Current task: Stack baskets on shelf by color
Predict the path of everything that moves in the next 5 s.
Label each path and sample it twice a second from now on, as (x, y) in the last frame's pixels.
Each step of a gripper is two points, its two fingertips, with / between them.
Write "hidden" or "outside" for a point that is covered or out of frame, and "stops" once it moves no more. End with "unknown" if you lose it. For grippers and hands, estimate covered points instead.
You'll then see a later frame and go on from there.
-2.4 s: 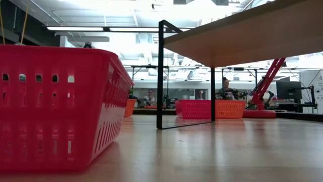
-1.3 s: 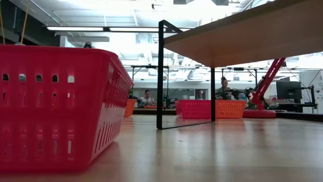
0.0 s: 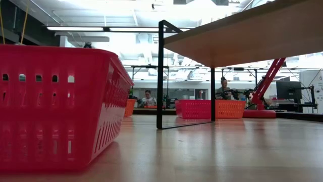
wooden shelf with black metal legs: (255, 39) (255, 39) (254, 40) (253, 41) (252, 42) (249, 44) (248, 47) (248, 47) (248, 47) (247, 49) (246, 50)

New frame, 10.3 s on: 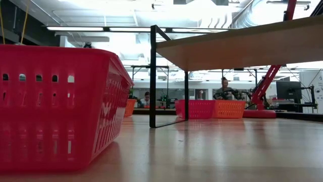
left gripper: outside outside outside outside (288, 21)/(292, 21) (317, 22)/(321, 22) outside outside outside (94, 34)/(100, 26) (63, 73)/(78, 66)

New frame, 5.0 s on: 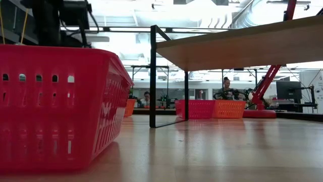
pink plastic basket: hidden hidden hidden hidden (98, 7) (164, 3) (197, 11) (214, 16) (230, 20) (236, 19) (239, 17)
left gripper: (63, 73)/(78, 66) (60, 88)/(73, 83) (61, 87)/(68, 84) (62, 86)/(66, 85) outside outside outside outside outside outside outside

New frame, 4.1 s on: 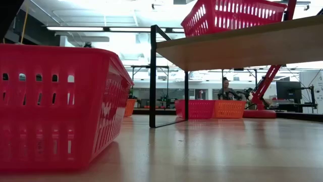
pink plastic basket: (234, 21) (237, 19) (239, 16) (242, 14) (247, 11) (251, 10) (251, 10) (251, 10) (253, 11) (254, 13) (255, 14)

